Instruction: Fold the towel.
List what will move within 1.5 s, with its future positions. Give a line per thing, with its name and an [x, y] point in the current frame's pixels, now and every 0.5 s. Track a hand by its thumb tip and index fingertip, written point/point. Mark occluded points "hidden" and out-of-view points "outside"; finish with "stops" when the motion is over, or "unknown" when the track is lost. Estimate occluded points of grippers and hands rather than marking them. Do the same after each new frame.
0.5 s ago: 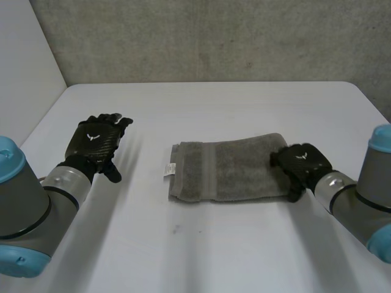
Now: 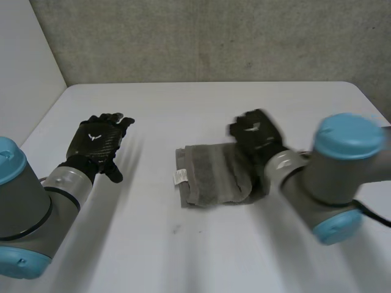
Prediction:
gray towel: [223, 173] [217, 172] [214, 173] [206, 175]
left robot hand: [119, 180]/[134, 120] [156, 167]/[171, 107] [200, 175]/[212, 120] [186, 200]/[192, 151]
right robot hand: [242, 160]/[230, 131] [224, 188]/[205, 147] [260, 173]/[246, 122] [239, 193]/[220, 146]

